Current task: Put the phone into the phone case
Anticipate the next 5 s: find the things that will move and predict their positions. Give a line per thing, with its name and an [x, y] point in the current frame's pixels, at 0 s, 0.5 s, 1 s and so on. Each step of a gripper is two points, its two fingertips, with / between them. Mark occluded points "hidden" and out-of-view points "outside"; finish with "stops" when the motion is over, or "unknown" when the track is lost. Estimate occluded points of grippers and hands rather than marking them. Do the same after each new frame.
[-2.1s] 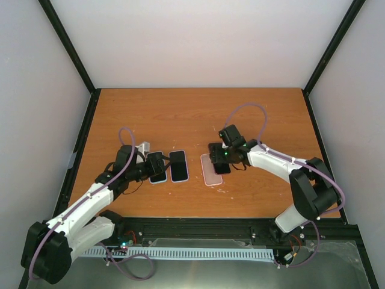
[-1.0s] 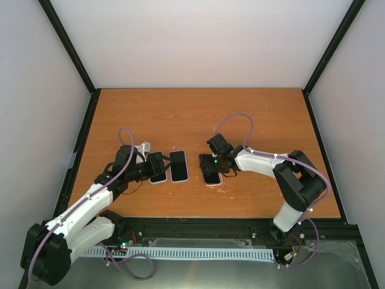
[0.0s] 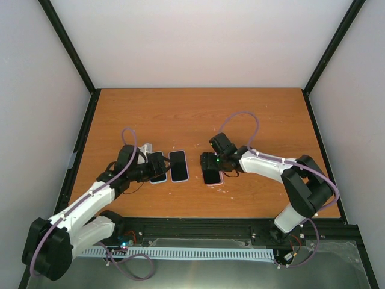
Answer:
pink phone case: [212, 169] [212, 169] [209, 169] [206, 170] [205, 170] [205, 170] [206, 170] [207, 171] [206, 173] stops
robot's left gripper: [160, 170]/[173, 163] [167, 171]/[180, 165] [176, 168]/[186, 163] [185, 166]/[191, 163] [191, 167]/[195, 165] [196, 169]/[197, 168] [198, 167]/[199, 167] [199, 169]/[202, 168] [198, 170]/[200, 169] stops
robot's right gripper: [201, 163]/[219, 164] [211, 165]/[221, 166] [212, 167]/[216, 167] [211, 169]/[214, 170] [209, 170]/[213, 171] [209, 171]/[212, 172] [209, 170]/[213, 171] [210, 172]/[214, 173] [208, 171]/[213, 174] [207, 169]/[211, 173] [207, 171]/[210, 176]

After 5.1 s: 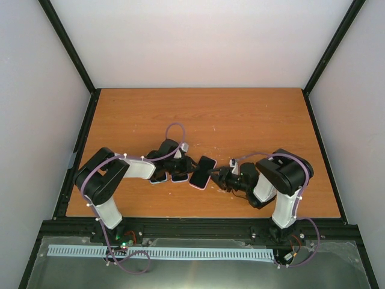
black phone: [203, 172] [201, 170] [203, 172] [200, 171] [198, 168] [197, 170] [195, 171] [193, 166] [191, 157] stops
pink phone case: [203, 173] [202, 171] [203, 172] [200, 171] [198, 168] [197, 170] [195, 171] [193, 166] [191, 157] stops
robot's left gripper: [195, 169]/[200, 168] [195, 170]/[199, 169] [196, 173]/[200, 172] [184, 161]/[193, 157] [180, 156]/[187, 155] [183, 160]/[184, 160] [184, 159]/[184, 159] [184, 158]/[185, 157] [184, 166]/[186, 165] [185, 165]/[185, 165] [186, 164]/[187, 163]
robot's right gripper: [207, 171]/[209, 176] [205, 167]/[207, 171] [206, 171]/[207, 172] [203, 169]/[203, 170] [202, 165]/[202, 165] [200, 169]/[200, 170] [199, 169]/[198, 169] [198, 168]/[197, 168] [195, 155]/[195, 156] [195, 155]/[195, 155] [196, 159]/[198, 160]

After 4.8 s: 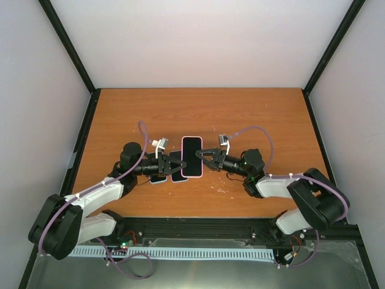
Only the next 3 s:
black phone: [192, 157] [195, 155] [196, 155] [199, 163] [200, 169] stops
pink phone case: [192, 157] [195, 155] [196, 155] [199, 163] [200, 169] stops
robot's left gripper: [186, 165]/[186, 164] [188, 161]/[188, 161] [188, 162]/[189, 161] [180, 158]/[187, 156] [162, 155]/[175, 153] [158, 157]/[172, 154] [157, 158]/[172, 154]
robot's right gripper: [196, 153]/[196, 156] [198, 163]/[200, 164] [201, 165]/[201, 165] [204, 171]/[205, 171] [205, 175]/[206, 175] [203, 171]/[204, 172] [204, 163]/[218, 166]

